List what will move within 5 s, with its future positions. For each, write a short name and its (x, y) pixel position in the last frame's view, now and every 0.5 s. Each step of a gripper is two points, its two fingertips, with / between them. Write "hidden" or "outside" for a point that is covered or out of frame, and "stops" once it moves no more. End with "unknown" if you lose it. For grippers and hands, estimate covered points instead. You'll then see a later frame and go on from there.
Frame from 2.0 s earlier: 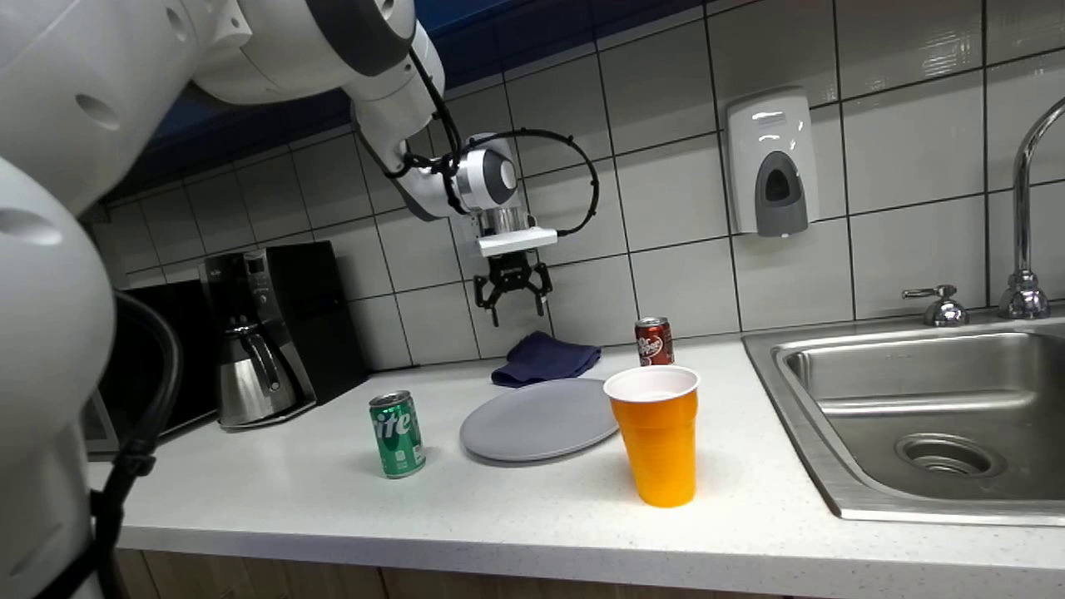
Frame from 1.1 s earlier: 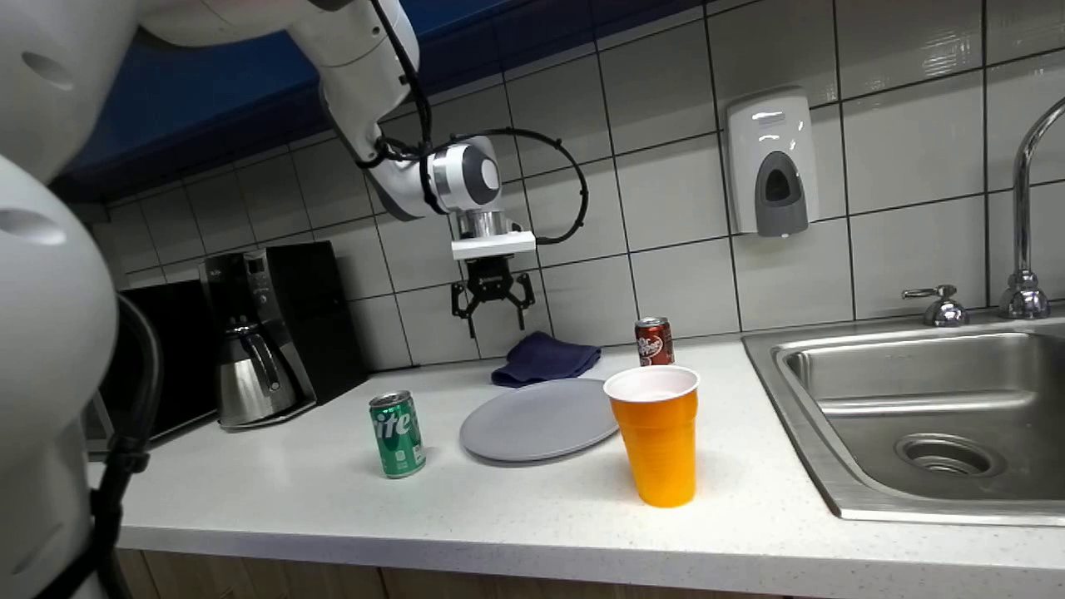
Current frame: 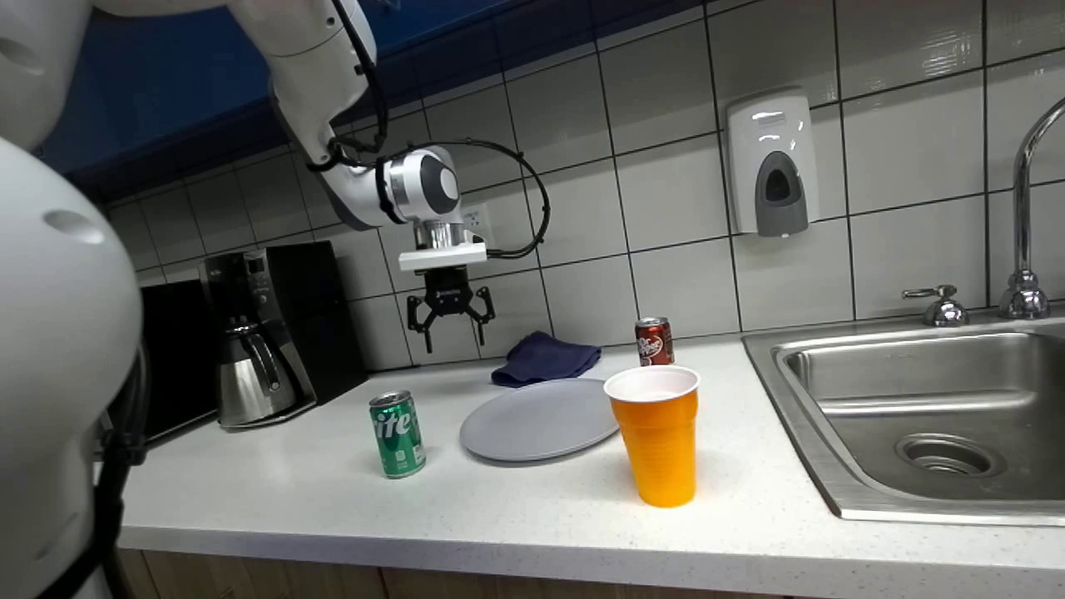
gripper: (481, 344)/(433, 351) (461, 351)/(412, 359) (449, 357)/(399, 364) (449, 359)/(399, 366) (449, 359)/(399, 366) (456, 361)/(406, 370) (457, 367)/(407, 377) (452, 379)/(401, 389) (443, 384)/(390, 394) (438, 392)/(383, 403) (431, 397)/(374, 409)

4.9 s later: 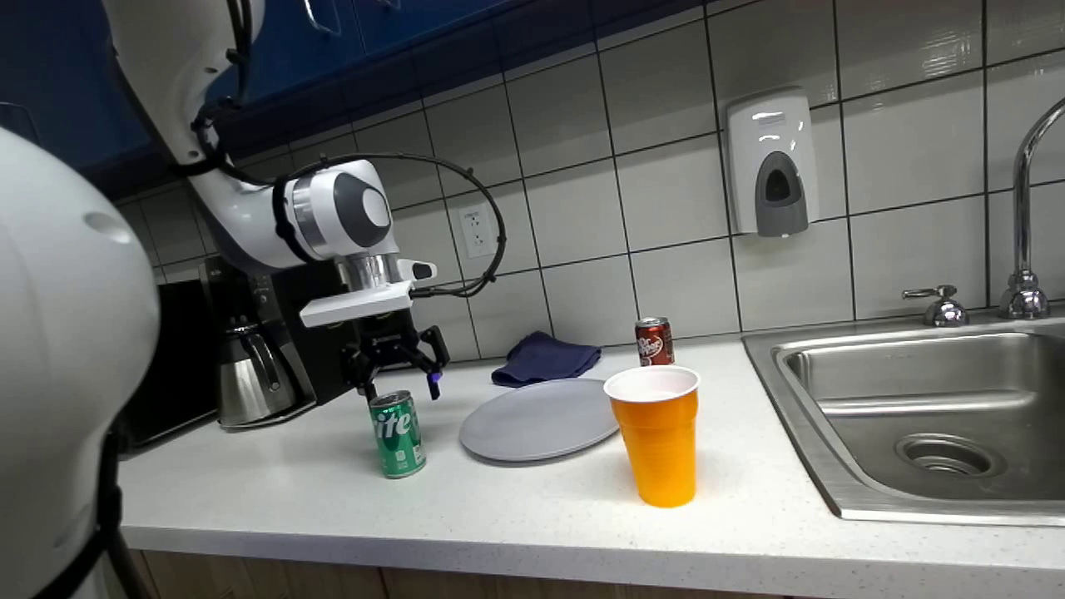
green Sprite can: (396, 434) (396, 434) (396, 434) (396, 434) (396, 434) (396, 433) (395, 416) (396, 400) (410, 389) (436, 380) (465, 370)
gripper: (434, 396)/(377, 408) (425, 402)/(366, 414) (421, 405)/(360, 418) (421, 407)/(360, 420) (418, 410)/(365, 421) (413, 414)/(372, 422) (412, 397)/(371, 406) (411, 380)/(371, 388) (425, 370)/(386, 377) (455, 363)/(416, 368) (486, 351)/(447, 357)

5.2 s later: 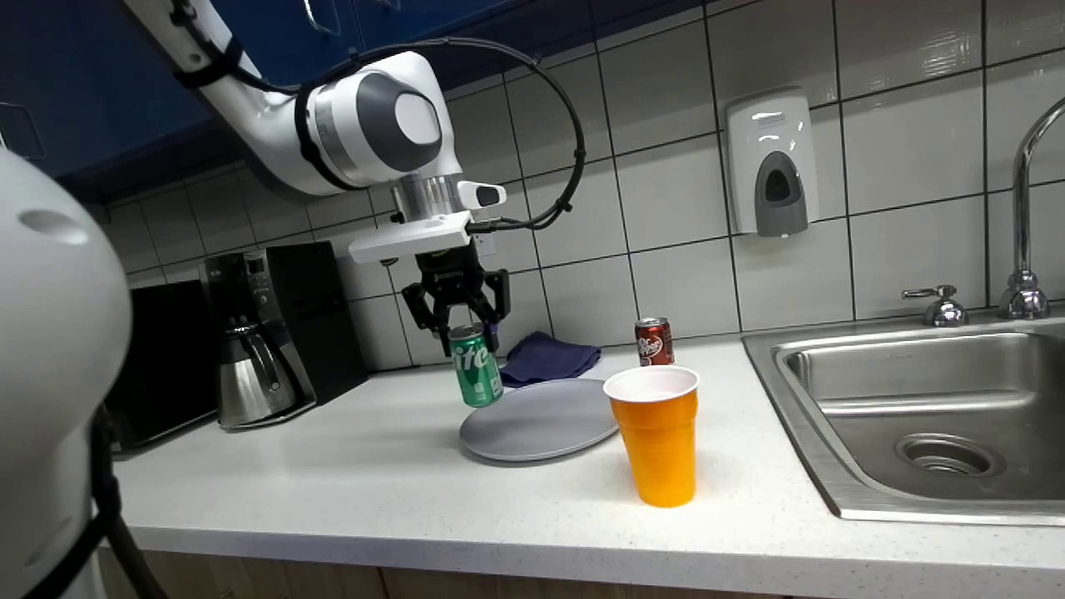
green Sprite can: (476, 366) (490, 368) (505, 380) (509, 395) (511, 405) stops
gripper: (492, 349)/(453, 354) (508, 350)/(468, 356) (524, 362)/(483, 368) (529, 378)/(488, 384) (530, 388)/(488, 394) (540, 374)/(479, 383) (540, 355)/(480, 365) (551, 330)/(490, 340) (573, 319)/(513, 326) (611, 309)/(550, 316) (622, 309)/(562, 314)

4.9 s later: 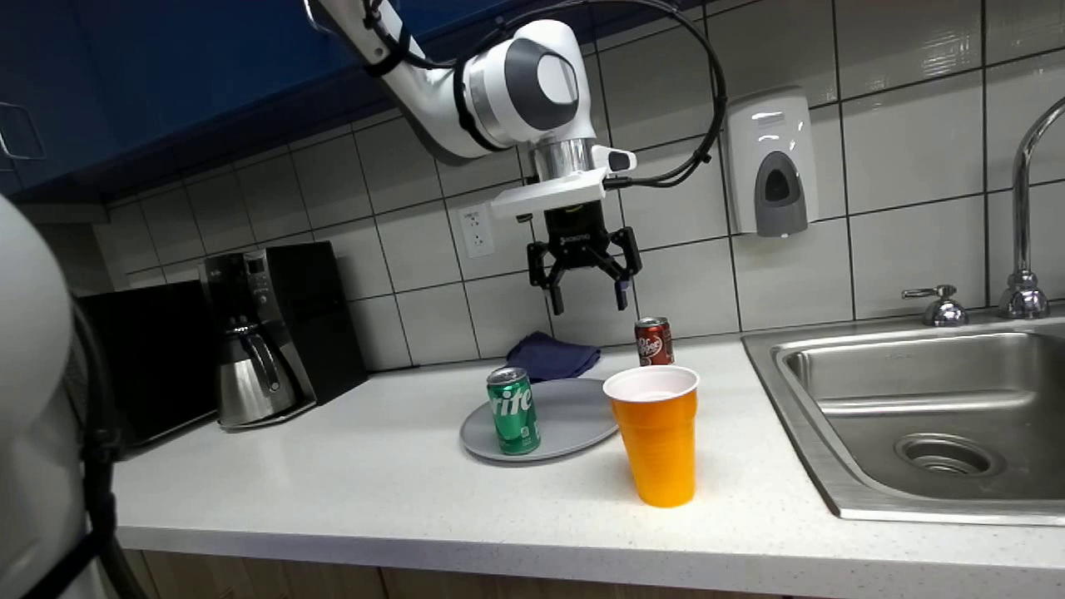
gripper: (622, 309)/(562, 314) (622, 309)/(562, 315) (632, 321)/(573, 327) (651, 333)/(592, 340) (670, 334)/(612, 341) (680, 337)/(624, 344) (685, 335)/(630, 343) (682, 336)/(629, 344) (687, 334)/(634, 342) (687, 339)/(635, 346) (682, 343)/(644, 348)

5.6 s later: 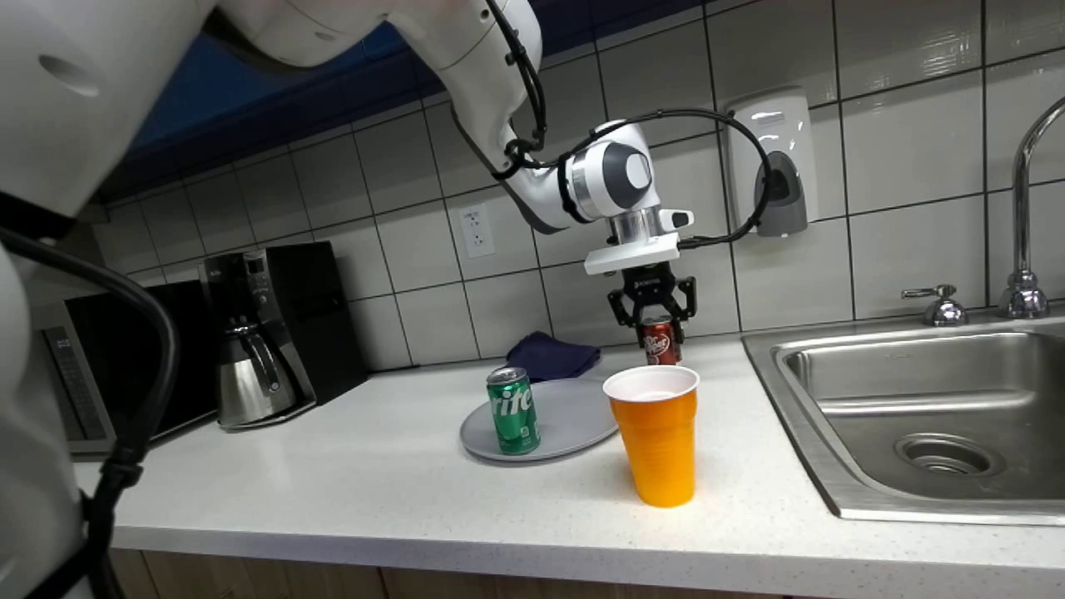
red Dr Pepper can: (661, 344) (652, 341) (629, 341) (606, 345) (586, 356) (577, 370) stops
gripper: (681, 343)/(646, 348) (674, 337)/(639, 342) (649, 338)/(615, 343) (625, 335)/(591, 340) (603, 347)/(569, 352) (595, 365)/(559, 369) (594, 366)/(555, 370) (597, 355)/(544, 362) (588, 336)/(535, 344) (579, 324)/(525, 333) (571, 316)/(517, 326)

